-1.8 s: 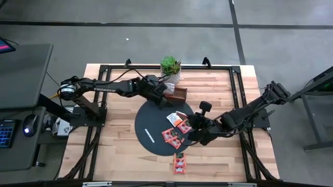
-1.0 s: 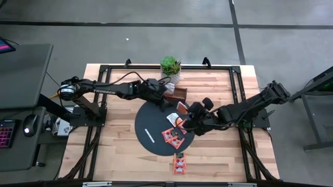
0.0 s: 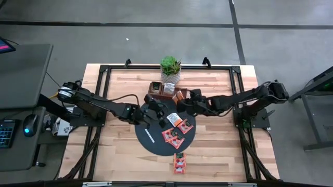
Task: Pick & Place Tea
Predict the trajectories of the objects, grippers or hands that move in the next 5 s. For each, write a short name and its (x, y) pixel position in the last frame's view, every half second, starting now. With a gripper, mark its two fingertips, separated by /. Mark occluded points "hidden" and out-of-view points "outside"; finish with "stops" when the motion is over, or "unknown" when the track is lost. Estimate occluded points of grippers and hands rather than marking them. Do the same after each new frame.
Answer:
orange and white tea packet: (178, 97) (176, 96) (174, 95) (173, 92) (172, 91) (171, 91) (171, 91) (171, 92) (173, 93) (176, 91) (175, 88)
robot's left gripper: (168, 104)/(169, 105) (168, 104)/(169, 106) (169, 99)/(172, 105) (171, 97)/(175, 103) (173, 94)/(176, 101) (169, 90)/(173, 96) (170, 92)/(171, 93) (171, 94)/(171, 94) (171, 95)/(171, 95) (175, 93)/(175, 93) (173, 89)/(173, 89)
robot's right gripper: (182, 100)/(182, 100) (178, 97)/(178, 97) (178, 96)/(178, 96) (177, 93)/(177, 93) (176, 93)/(176, 93) (174, 92)/(174, 92) (174, 92)/(174, 92) (173, 93)/(174, 93) (175, 94)/(178, 90) (183, 94)/(185, 89) (183, 91)/(185, 86)

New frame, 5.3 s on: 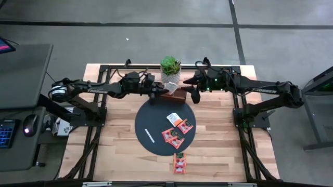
robot's left gripper: (169, 90)/(169, 90) (168, 93)/(168, 93) (167, 93)/(167, 93) (167, 93)/(167, 93) (167, 94)/(167, 94) (167, 93)/(167, 94) (164, 95)/(164, 97) (155, 88)/(155, 89) (148, 82)/(149, 83) stops
robot's right gripper: (181, 87)/(183, 82) (176, 88)/(177, 83) (174, 92)/(174, 87) (174, 89)/(174, 88) (174, 89)/(174, 89) (175, 85)/(175, 85) (178, 84)/(178, 84) (173, 88)/(173, 88) (168, 90)/(168, 90) (170, 88)/(170, 88) (171, 86)/(171, 86)

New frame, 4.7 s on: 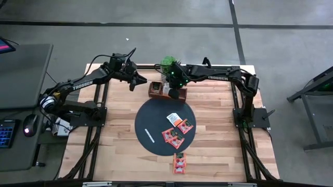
robot's left gripper: (147, 80)/(147, 81) (147, 80)/(147, 82) (147, 80)/(147, 82) (147, 80)/(147, 82) (147, 80)/(147, 82) (148, 83)/(148, 85) (154, 100)/(154, 102) (159, 116)/(159, 118) (166, 115)/(167, 117) stops
robot's right gripper: (170, 87)/(170, 87) (171, 86)/(171, 86) (169, 85)/(169, 85) (170, 88)/(170, 88) (168, 90)/(169, 86) (176, 94)/(177, 90) (178, 104)/(178, 103) (178, 116)/(178, 116) (177, 119)/(177, 119) (177, 123)/(177, 123) (179, 124)/(179, 124)

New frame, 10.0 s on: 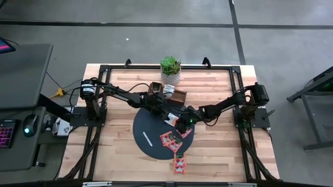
orange and white tea packet: (172, 120) (171, 122) (171, 123) (170, 118) (170, 112) (169, 111) (169, 111) (169, 111) (169, 111) (167, 106) (166, 94)
robot's left gripper: (166, 118)/(170, 120) (166, 119)/(168, 121) (167, 120)/(167, 120) (169, 116)/(169, 116) (166, 110)/(166, 110) (165, 107)/(165, 107) (165, 107)/(165, 107) (165, 107)/(165, 107) (165, 107)/(165, 107) (161, 101)/(162, 104) (156, 97)/(157, 101)
robot's right gripper: (176, 121)/(176, 121) (175, 119)/(175, 119) (175, 120)/(175, 120) (173, 118)/(173, 118) (174, 111)/(174, 111) (171, 109)/(171, 105) (168, 110)/(168, 106) (167, 108)/(167, 106) (167, 107)/(167, 107) (169, 103)/(169, 103) (168, 90)/(168, 90)

